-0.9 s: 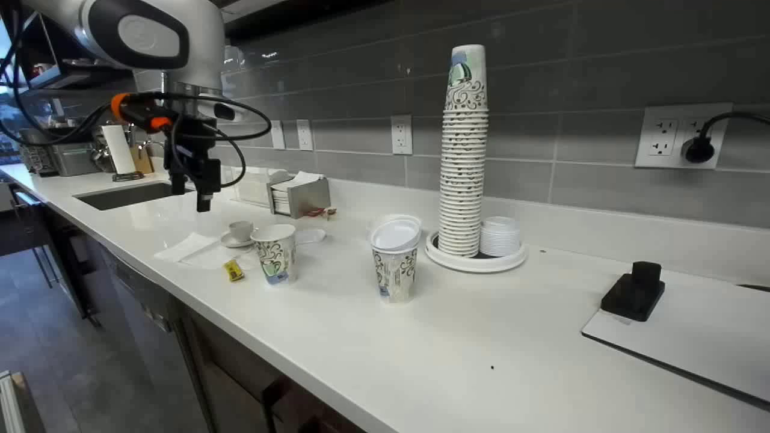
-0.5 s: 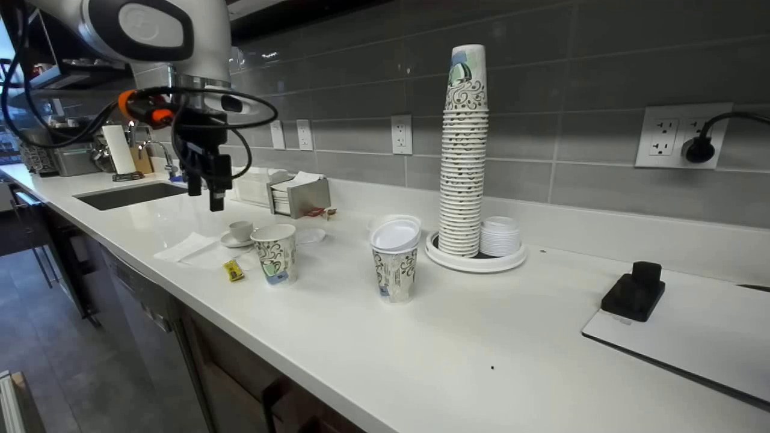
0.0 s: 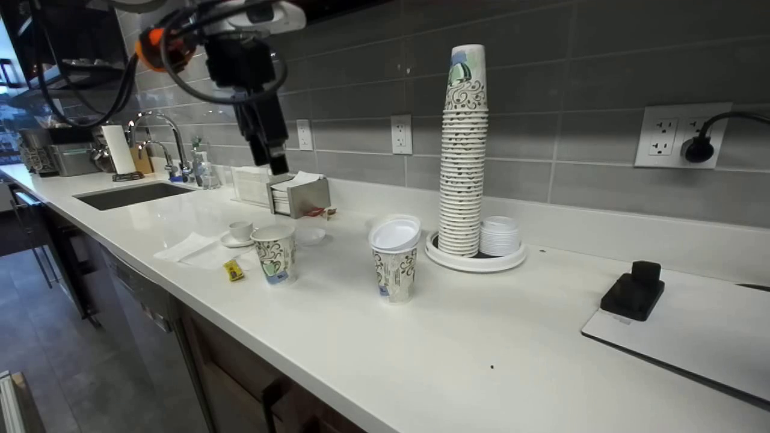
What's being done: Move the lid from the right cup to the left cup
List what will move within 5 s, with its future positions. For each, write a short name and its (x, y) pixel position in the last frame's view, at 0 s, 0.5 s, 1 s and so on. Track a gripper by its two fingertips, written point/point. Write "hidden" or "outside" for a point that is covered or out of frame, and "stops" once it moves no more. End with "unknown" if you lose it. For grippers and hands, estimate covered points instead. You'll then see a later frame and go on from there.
gripper: (279, 175)/(263, 167) (342, 166)/(324, 162) (368, 206)/(354, 196) (371, 209)/(357, 199) (380, 225)/(369, 218) (377, 234)/(371, 230) (379, 233)/(379, 233) (385, 226)/(381, 224) (386, 222)/(373, 218) (392, 218)/(381, 209) (396, 243)/(388, 227)

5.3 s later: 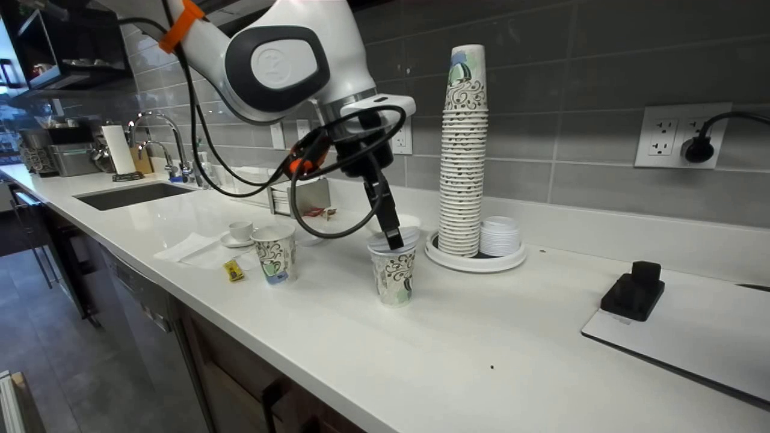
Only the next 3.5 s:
white plastic lid: (393, 241) (393, 231) (367, 217) (303, 197) (255, 207) (261, 209) (263, 214) (266, 218)
gripper: (397, 248)/(393, 235) (397, 249)/(397, 247) (395, 210)/(395, 209) (310, 199)/(310, 199) (260, 211)/(260, 211) (265, 217)/(265, 216) (268, 224)/(268, 223) (271, 228)/(271, 227)

